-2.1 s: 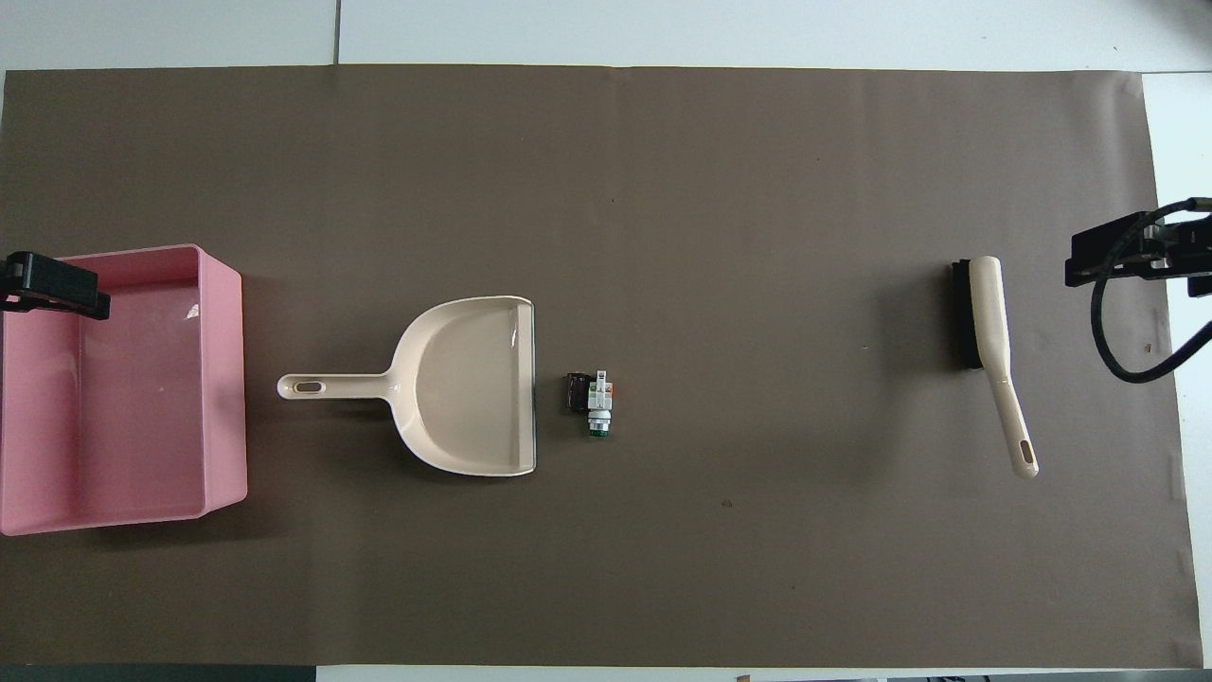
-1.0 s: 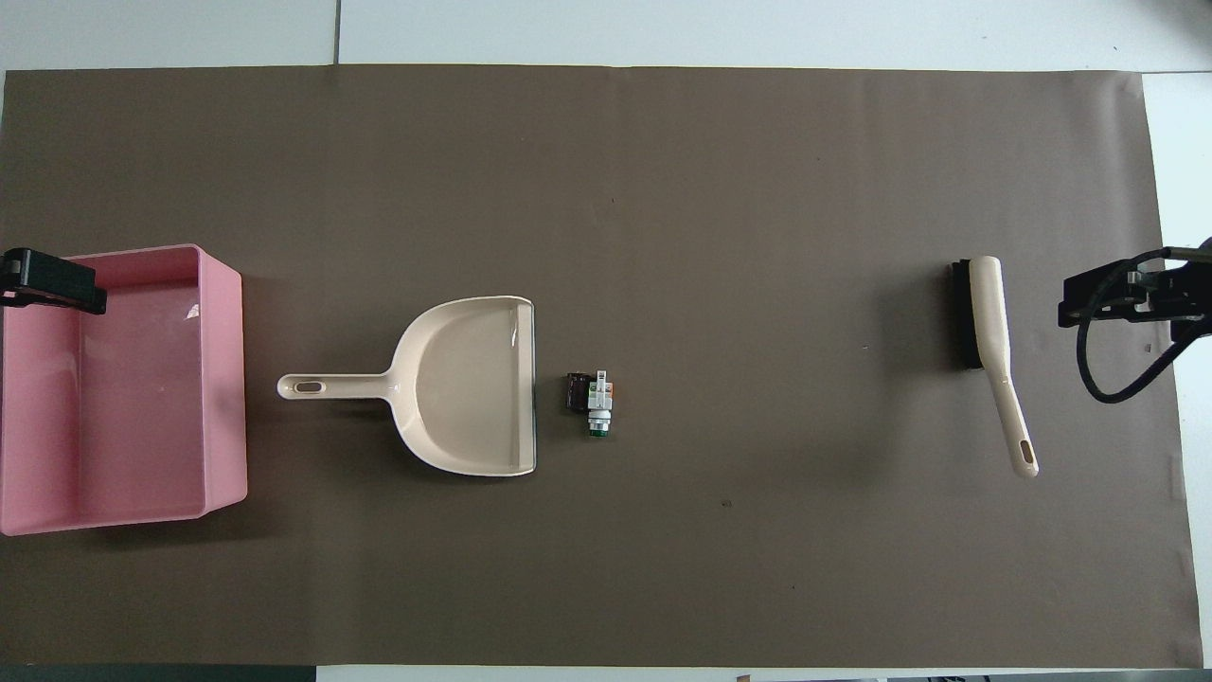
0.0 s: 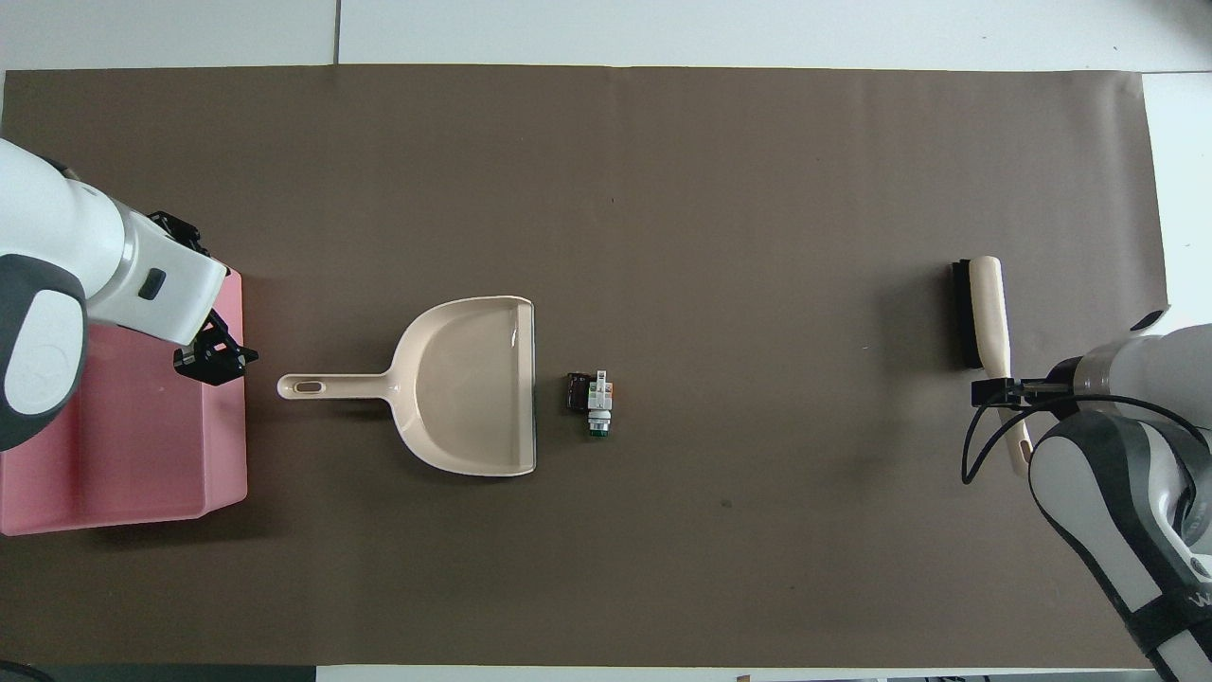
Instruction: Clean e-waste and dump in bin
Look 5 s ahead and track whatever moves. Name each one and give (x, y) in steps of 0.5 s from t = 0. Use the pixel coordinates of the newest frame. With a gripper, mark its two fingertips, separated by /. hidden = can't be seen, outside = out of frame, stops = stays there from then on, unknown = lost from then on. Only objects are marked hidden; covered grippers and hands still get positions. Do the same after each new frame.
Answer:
beige dustpan: (447, 386) (447, 386) (447, 386) (447, 386) (447, 386) (438, 380) (423, 370) (432, 381) (449, 387) stops
beige hand brush with black bristles: (992, 352) (992, 352) (992, 352) (994, 351) (971, 331) (888, 345) (770, 386) (706, 434) (637, 437) (534, 435) (466, 438)
black cylindrical component: (578, 392) (578, 392) (578, 392) (578, 392) (578, 392) (578, 392) (578, 392) (578, 392) (558, 395) (489, 404) (432, 410)
white switch with green button: (600, 404) (600, 404) (600, 404) (600, 404) (600, 404) (600, 404) (600, 404) (600, 404) (581, 404) (528, 405) hidden
robot's left gripper: (241, 351)/(215, 274) (293, 384)/(290, 311) (341, 411)/(338, 344) (357, 421)/(353, 358) (364, 416)/(358, 360) (366, 398)/(363, 374) (337, 387)/(335, 361) (343, 388)/(343, 363) (360, 389)/(362, 364) (370, 395)/(372, 371) (369, 396)/(371, 371)
robot's right gripper: (1051, 401)/(978, 396) (1051, 409)/(980, 407) (1040, 416)/(978, 414) (1011, 415)/(991, 414) (1003, 398)/(983, 397) (902, 400)/(881, 399) (785, 448)/(764, 448) (721, 500)/(701, 502) (671, 501)/(651, 504) (540, 500)/(520, 502) (484, 507)/(463, 510)

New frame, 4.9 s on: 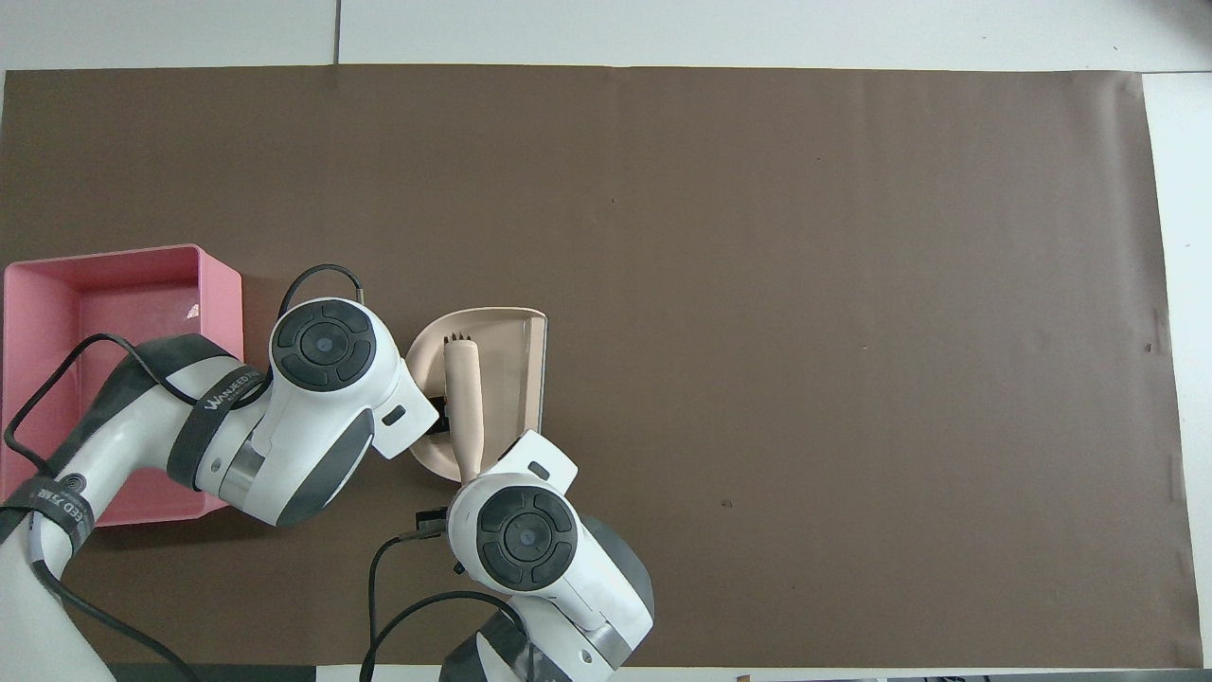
beige dustpan: (460, 394) (440, 378) (417, 363) (315, 338) (132, 319) (36, 353) (61, 361) (62, 362) (44, 364) (46, 365) (107, 349)
beige hand brush with black bristles: (466, 438) (511, 434) (686, 404) (925, 327) (1021, 340) (1026, 363) (1020, 375) stops
black cylindrical component: (437, 413) (418, 401) (396, 392) (295, 371) (112, 354) (10, 382) (86, 375) (179, 394) (188, 415) (193, 404) hidden
white switch with green button: hidden (444, 393) (427, 382) (327, 358) (145, 341) (35, 370) (116, 370) hidden hidden hidden hidden
robot's left gripper: (370, 397)/(373, 372) (355, 385)/(356, 360) (345, 377)/(345, 352) (225, 355)/(224, 328) (1, 336)/(1, 306) outside outside outside outside outside outside
robot's right gripper: (486, 509)/(465, 511) (492, 521)/(470, 524) (695, 482)/(670, 482) (967, 400)/(943, 400) (1057, 409)/(1034, 411) (1053, 429)/(1032, 430) (1046, 440)/(1026, 441) (1047, 444)/(1027, 445) (1044, 443)/(1024, 444) (1088, 416)/(1016, 422) (1099, 315)/(1014, 331)

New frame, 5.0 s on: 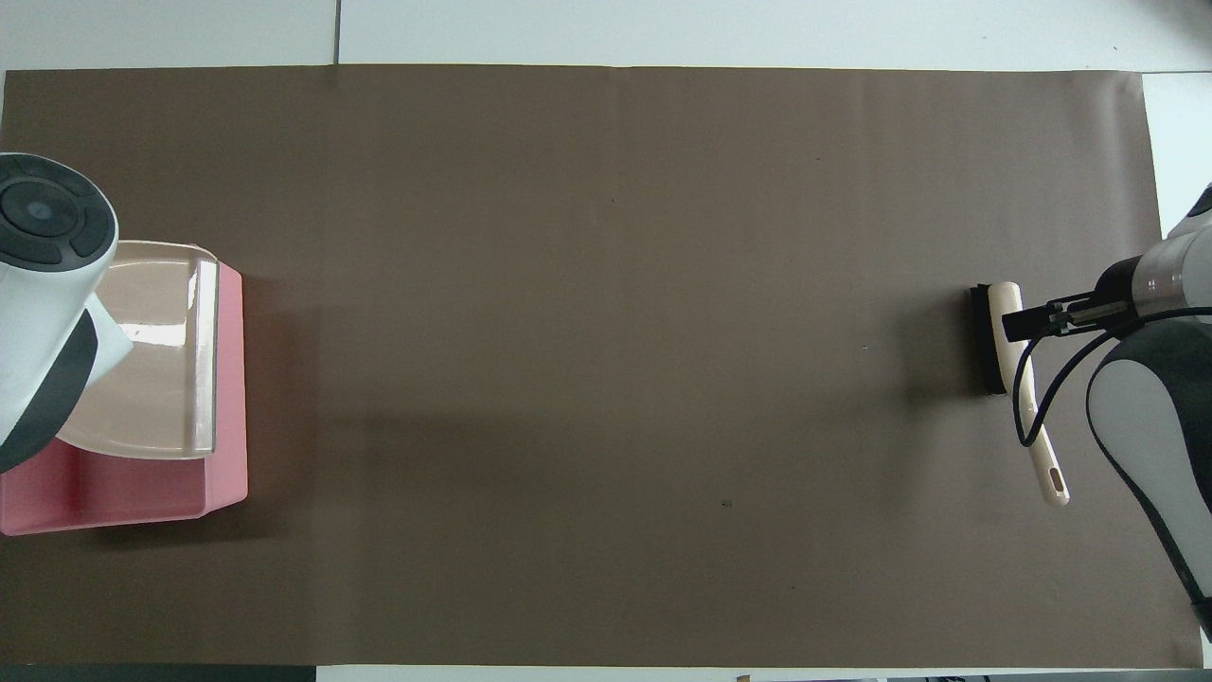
beige dustpan: (110, 349) (291, 362) (406, 390) (434, 392) stops
robot's left gripper: outside (169, 361)/(172, 331) (313, 385)/(318, 360) (343, 384)/(348, 360) (354, 392)/(355, 362) (336, 411)/(302, 349) (328, 411)/(271, 363) (328, 411)/(271, 363) (312, 398)/(252, 350) (271, 374)/(201, 334) (157, 326)/(68, 330)
robot's right gripper: (1097, 310)/(1012, 327) (1152, 268)/(1047, 270) outside/(1158, 300) outside/(1136, 320) outside/(1137, 320) outside/(1131, 321) outside/(1127, 321) outside/(1122, 320) outside/(1116, 304) stops

